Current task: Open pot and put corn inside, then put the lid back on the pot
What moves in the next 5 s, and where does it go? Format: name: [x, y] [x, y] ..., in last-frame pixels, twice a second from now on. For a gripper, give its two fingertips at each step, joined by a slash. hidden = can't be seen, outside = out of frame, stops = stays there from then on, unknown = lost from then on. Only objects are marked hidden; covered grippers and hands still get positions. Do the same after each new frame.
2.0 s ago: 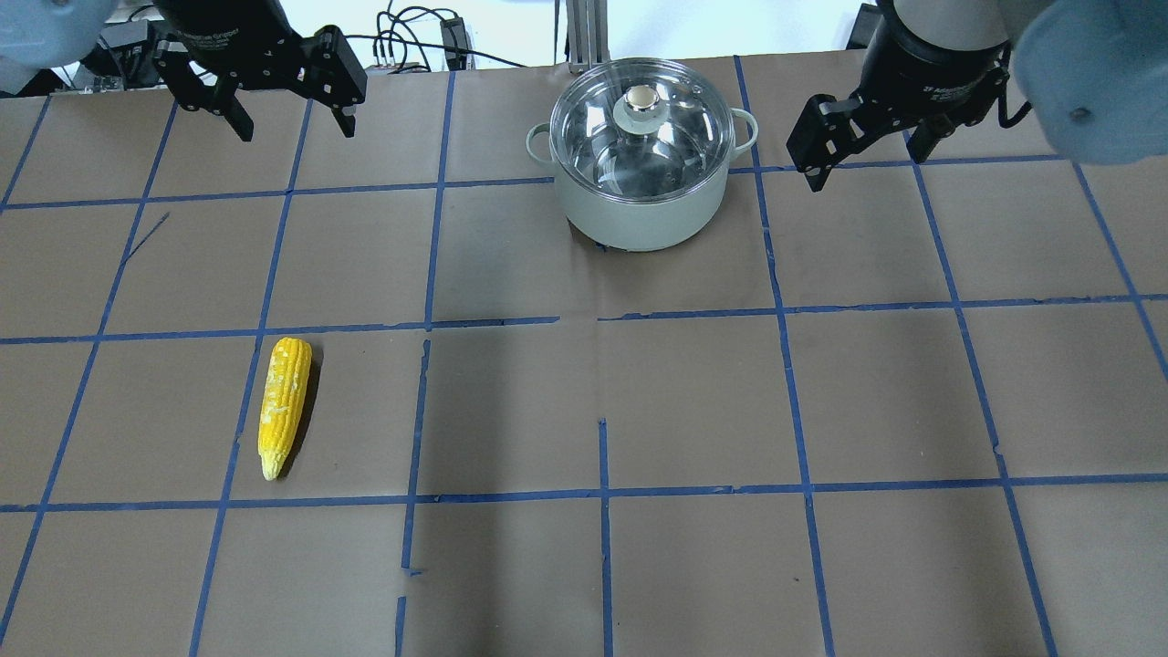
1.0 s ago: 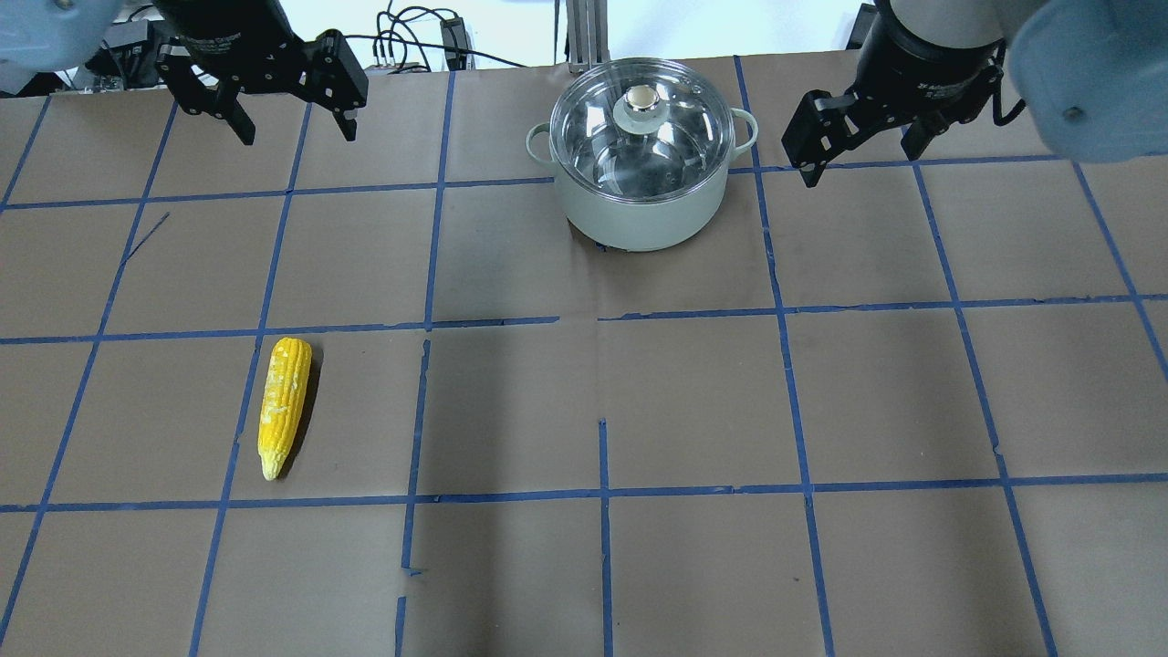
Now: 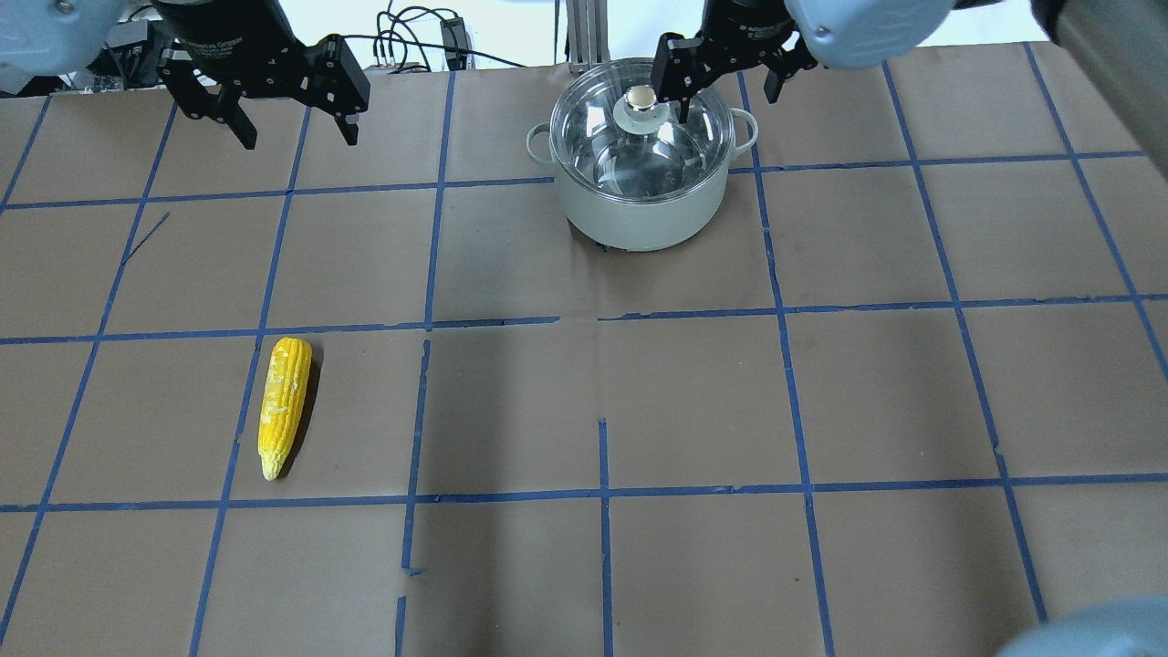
glass pot lid: [641, 128] [641, 128] [641, 128] [641, 128] [641, 128] [653, 119] [667, 102] [758, 88] [837, 94] [879, 99] [913, 96]
robot's left gripper: [257, 142]/[350, 139] [259, 145]/[352, 141] [262, 143]/[354, 139] [258, 141]/[350, 137] [259, 147]/[350, 143] [259, 148]/[350, 144] [257, 150]/[348, 145] [212, 174]/[301, 169] [214, 274]/[287, 274] [238, 326]/[307, 328] [238, 342]/[304, 346]
robot's right gripper: [681, 119]/[762, 103] [636, 110]/[705, 97] [624, 104]/[690, 93] [619, 103]/[685, 92] [617, 110]/[680, 99] [632, 113]/[667, 106] [637, 97]/[673, 89] [732, 49]/[775, 36] [815, 67]/[869, 52] [839, 71]/[896, 58] [890, 62]/[948, 54]

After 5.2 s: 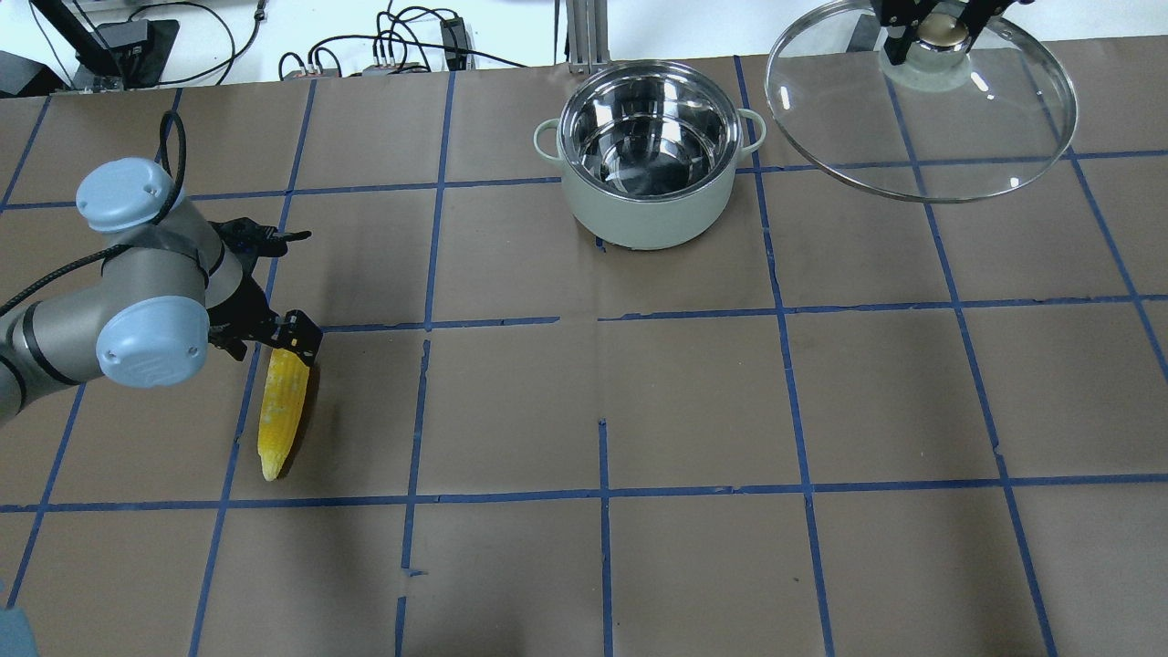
glass pot lid: [922, 95] [920, 96] [918, 97] [880, 156] [881, 210] [889, 263] [884, 263] [881, 246] [879, 230] [875, 222] [824, 213]
yellow corn cob: [283, 405] [276, 406] [268, 407] [300, 301] [424, 206] [568, 115] [626, 119] [631, 136] [635, 148] stops
robot's left gripper: [243, 352]/[308, 356] [258, 368]/[317, 373] [267, 369]/[293, 372] [289, 265]/[311, 266] [417, 134]/[439, 134] [559, 66]/[581, 65] [614, 87]/[633, 87] [610, 98]/[645, 97] [590, 85]/[656, 85] [562, 83]/[632, 84] [503, 79]/[580, 78]
robot's right gripper: [892, 63]/[949, 55] [889, 67]/[945, 60] [889, 66]/[946, 58] [852, 115]/[906, 109] [844, 208]/[896, 202] [857, 237]/[911, 231] [855, 227]/[909, 220] [852, 229]/[905, 223] [852, 195]/[906, 188] [850, 191]/[904, 185] [820, 183]/[871, 178]

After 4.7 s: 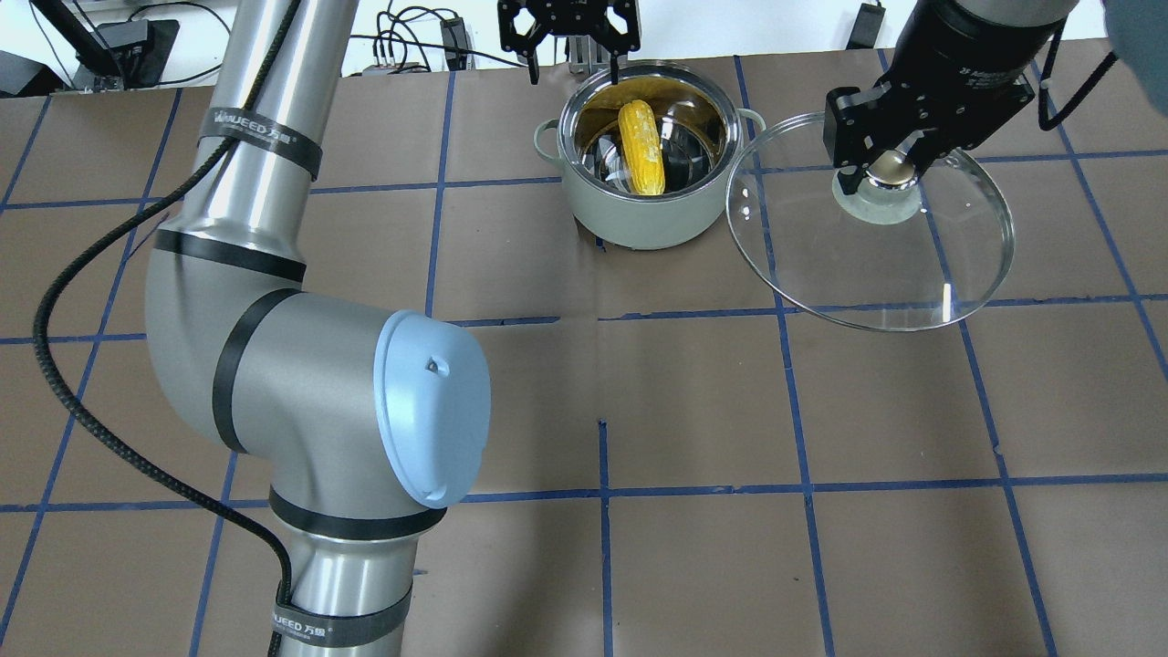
glass pot lid: [871, 219] [779, 206] [707, 190] [688, 166] [668, 142] [653, 129] [645, 128] [641, 113] stops
robot's left gripper: [534, 79]/[607, 79] [477, 81]/[556, 81] [461, 81]/[542, 82] [424, 109]/[510, 108] [336, 217]/[421, 210] [303, 232]/[391, 227] [278, 200]/[368, 197] [240, 203]/[330, 195] [246, 207]/[335, 200] [256, 218]/[343, 211] [259, 220]/[345, 214]
robot's right gripper: [843, 189]/[896, 183] [764, 178]/[813, 174] [676, 172]/[718, 167] [647, 125]/[686, 120] [641, 111]/[677, 105] [634, 112]/[670, 106] [625, 113]/[661, 108] [622, 98]/[658, 93] stops

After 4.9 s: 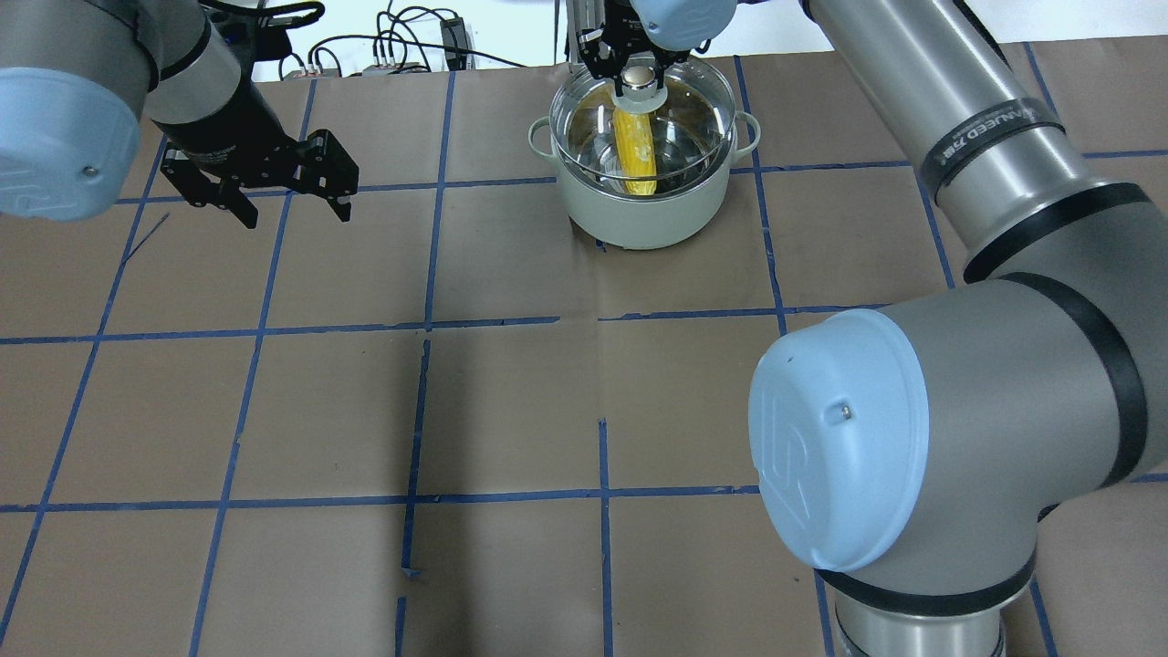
robot's right gripper: [621, 94]/[657, 88] [622, 101]/[658, 95] [623, 108]/[658, 102] [619, 110]/[666, 102] [625, 98]/[686, 88] [661, 75]/[727, 60] [686, 83]/[754, 65] [723, 115]/[798, 101] [752, 140]/[836, 122] [779, 141]/[868, 121] [780, 141]/[868, 121]

